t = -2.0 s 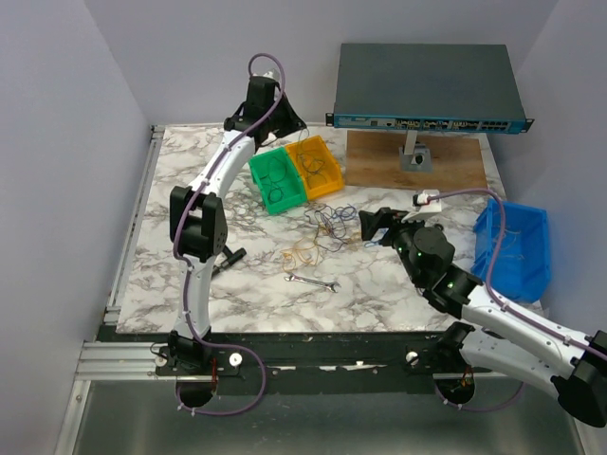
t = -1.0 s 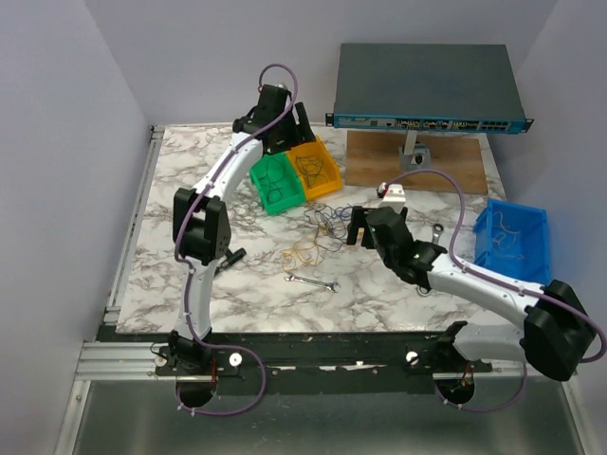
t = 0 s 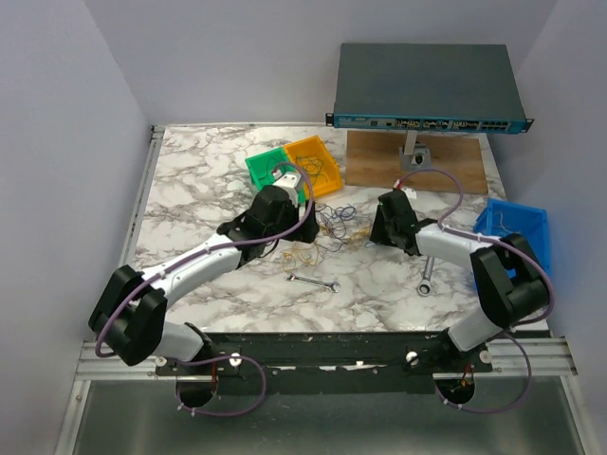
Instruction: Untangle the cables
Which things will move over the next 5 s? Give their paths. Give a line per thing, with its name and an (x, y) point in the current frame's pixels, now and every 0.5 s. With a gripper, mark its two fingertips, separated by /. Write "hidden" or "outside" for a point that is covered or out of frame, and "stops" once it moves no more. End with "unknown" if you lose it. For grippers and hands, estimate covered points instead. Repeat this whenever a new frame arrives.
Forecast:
blue cable: (347, 225) (350, 225) (368, 225) (396, 196) (419, 185) (536, 165) (402, 174) (361, 167) (326, 157) (312, 163) hidden
yellow cable: (303, 255) (303, 255) (303, 255) (295, 261) (296, 261) (292, 262) (291, 260) stops
yellow cable: (355, 236) (358, 237) (361, 244) (337, 272) (333, 264) (320, 256) stops
black cable: (323, 223) (326, 225) (332, 228) (318, 232) (306, 230) (291, 229) stops
purple cable: (332, 227) (336, 227) (341, 229) (320, 236) (309, 229) (300, 225) stops
robot's left gripper: (293, 221)/(318, 227) (311, 217)/(336, 226) (332, 225)/(349, 233) (319, 234)/(319, 234) (303, 226)/(303, 226) (283, 225)/(283, 225) (279, 217)/(279, 217) stops
robot's right gripper: (375, 235)/(390, 238) (387, 233)/(387, 233) (397, 221)/(398, 221) (441, 174)/(442, 174) (472, 158)/(472, 158) (546, 147)/(546, 148) (418, 161)/(418, 161) (364, 154)/(364, 154) (329, 127)/(329, 127) (307, 161)/(307, 161) (304, 164)/(304, 164)

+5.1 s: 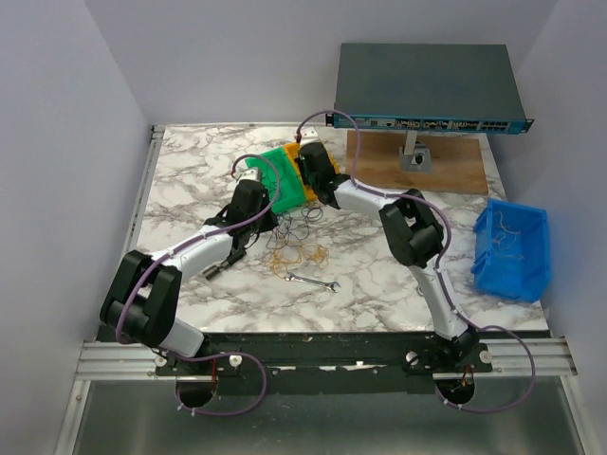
green bin: (277, 180) (285, 190) (285, 190) (285, 190) (275, 187) (259, 184) stops
orange bin: (314, 169) (327, 191) (327, 191) (327, 191) (317, 188) (303, 184) stops
blue cable: hidden hidden hidden (323, 191) (314, 188) (300, 185) stops
blue cable: hidden hidden hidden (325, 191) (316, 189) (303, 186) stops
yellow cable: (286, 260) (286, 260) (286, 260) (286, 260) (286, 260) (291, 259) (298, 256) (299, 255) (297, 256) (299, 255) (313, 252)
yellow cable: (317, 254) (317, 254) (317, 254) (317, 254) (317, 254) (321, 256) (330, 260) (334, 260) (334, 259) (335, 259) (344, 260)
black cable: (287, 229) (285, 233) (285, 233) (285, 233) (287, 233) (297, 233) (314, 236) (320, 239) (319, 238) (323, 237) (342, 236)
purple cable: (299, 224) (295, 231) (295, 231) (295, 231) (297, 230) (305, 231) (317, 236) (323, 237) (322, 236) (327, 234) (348, 232)
robot's left gripper: (276, 218)/(276, 218) (277, 218)/(277, 218) (278, 219)/(278, 219) (279, 219)/(279, 219) (280, 219)/(280, 219) (290, 217)/(290, 217) (324, 222)/(324, 222) (304, 217)/(321, 221) (297, 217)/(313, 219) stops
robot's right gripper: (307, 169)/(307, 169) (324, 197)/(325, 197) (318, 190)/(336, 186) (341, 196)/(362, 195) (321, 196)/(334, 196) (319, 202)/(344, 199) (340, 237)/(363, 230) (337, 236)/(358, 230) (323, 232)/(342, 228) (332, 235)/(332, 235) (375, 221)/(375, 221)

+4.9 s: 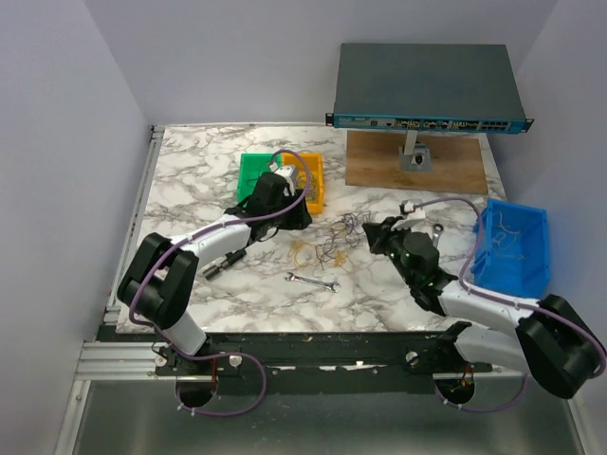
yellow cable: (306, 253) (338, 247) (338, 246) (330, 241) (291, 234) (273, 214) (306, 219) (314, 220) (307, 220) (242, 188) (259, 197)
yellow cable: (340, 259) (358, 266) (358, 266) (358, 268) (335, 258) (322, 251) (321, 252) (328, 262) (328, 270) (340, 270) (342, 270)
black cable: (337, 237) (361, 232) (361, 232) (363, 234) (332, 236) (302, 233) (325, 236) (331, 246) (343, 257) (351, 258) (356, 261)
purple cable: (343, 233) (368, 228) (368, 228) (372, 228) (369, 231) (342, 233) (337, 235) (338, 246) (348, 255) (355, 255) (359, 257)
robot's left gripper: (299, 219)/(312, 220) (321, 227)/(338, 232) (308, 227)/(328, 233) (308, 230)/(308, 230) (220, 216)/(220, 216) (240, 195)/(240, 195) (306, 191)/(306, 191) (323, 184)/(323, 184) (287, 169)/(287, 169) (205, 167)/(205, 167) (237, 165)/(237, 165)
robot's right gripper: (366, 222)/(366, 222) (384, 222)/(384, 222) (386, 221)/(386, 221) (405, 222)/(405, 222) (438, 231)/(438, 231) (375, 225)/(398, 227) (324, 242)/(340, 221) (297, 244)/(306, 233) (350, 256)/(351, 256) (374, 255)/(383, 260) (357, 244)/(385, 251)

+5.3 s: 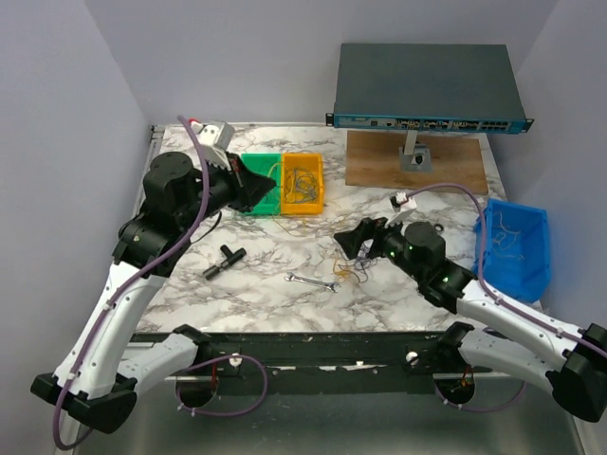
yellow cable: (285, 210) (306, 226) (321, 237) (396, 197) (427, 245) hidden (530, 182) (562, 189) (519, 203) (508, 223) (505, 239)
black cable: (358, 263) (373, 271) (379, 271) stops
robot's left gripper: (275, 180)/(275, 180) (316, 199)/(316, 199) (324, 198)/(335, 205) (299, 211)/(325, 223) (307, 253)/(329, 265) (315, 254)/(335, 270) (314, 257)/(334, 273) stops
robot's right gripper: (336, 234)/(362, 227) (318, 233)/(337, 213) (319, 214)/(319, 214) (404, 150)/(404, 150) (503, 173)/(503, 173) (483, 147)/(483, 147) (570, 134)/(570, 134) (543, 202)/(544, 203) (581, 150)/(582, 150) outside (558, 215)/(559, 215)

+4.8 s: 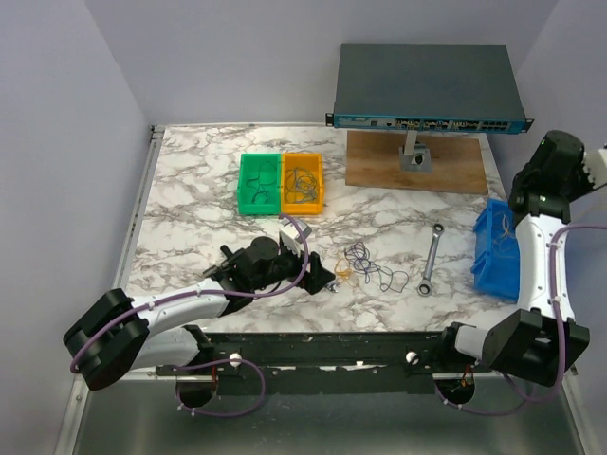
yellow cable: (506, 232) (504, 248) (508, 244) stops
black cable: (381, 271) (381, 271) (381, 271) (381, 271) (381, 271) (374, 257) (355, 224) (311, 207) (312, 218) (315, 238) (309, 260)
purple cable: (360, 258) (360, 258) (360, 258) (360, 258) (361, 258) (357, 247) (345, 221) (307, 211) (310, 223) (315, 240) (306, 256)
robot's left gripper: (315, 259)/(335, 276) (315, 260)/(335, 276) (326, 254)/(347, 269) (322, 256)/(344, 269) (302, 242)/(325, 254) (302, 240)/(325, 252) (302, 240)/(325, 253) (286, 232)/(312, 242) (260, 232)/(285, 240) (278, 234)/(299, 247) (299, 227)/(310, 234)
robot's right gripper: (589, 188)/(589, 188) (526, 205)/(543, 235) (424, 205)/(448, 221) (364, 258)/(393, 265) (369, 265)/(398, 273) (370, 254)/(370, 254) (351, 191)/(351, 191) (313, 172)/(313, 172) (310, 185)/(310, 185) (310, 213)/(310, 213) (302, 229)/(302, 228)

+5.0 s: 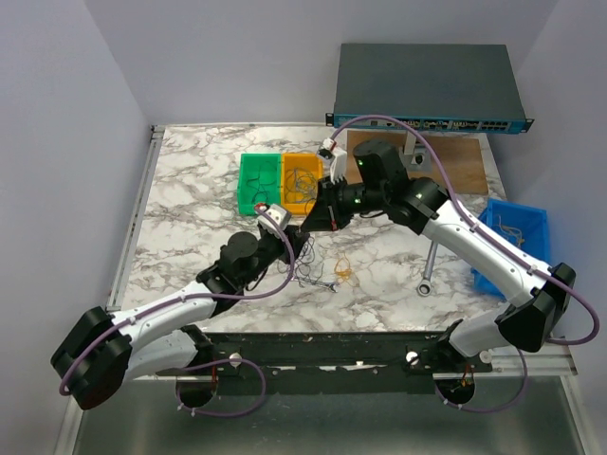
black cable: (308, 262) (295, 235) (255, 244) (273, 245) (291, 247) (300, 244) (293, 228) (278, 228) (202, 231) (182, 211) (204, 183)
purple cable: (305, 257) (297, 237) (255, 257) (274, 252) (293, 246) (309, 238) (366, 218) (377, 220) hidden hidden (409, 227)
robot's left gripper: (301, 228)/(309, 233) (286, 212)/(286, 212) (252, 222)/(252, 222) (285, 220)/(285, 220) (307, 222)/(307, 222) (294, 222)/(294, 222) (236, 232)/(236, 232) (209, 225)/(209, 225) (150, 213)/(150, 213) (171, 189)/(171, 189) (200, 139)/(200, 139)
robot's right gripper: (302, 228)/(302, 228) (343, 208)/(343, 208) (381, 194)/(411, 195) (311, 249)/(325, 235) (306, 240)/(309, 237) (325, 226)/(325, 226) (440, 210)/(440, 210) (456, 204)/(456, 204) (481, 206)/(481, 207) (458, 196)/(458, 196) (428, 199)/(428, 199)

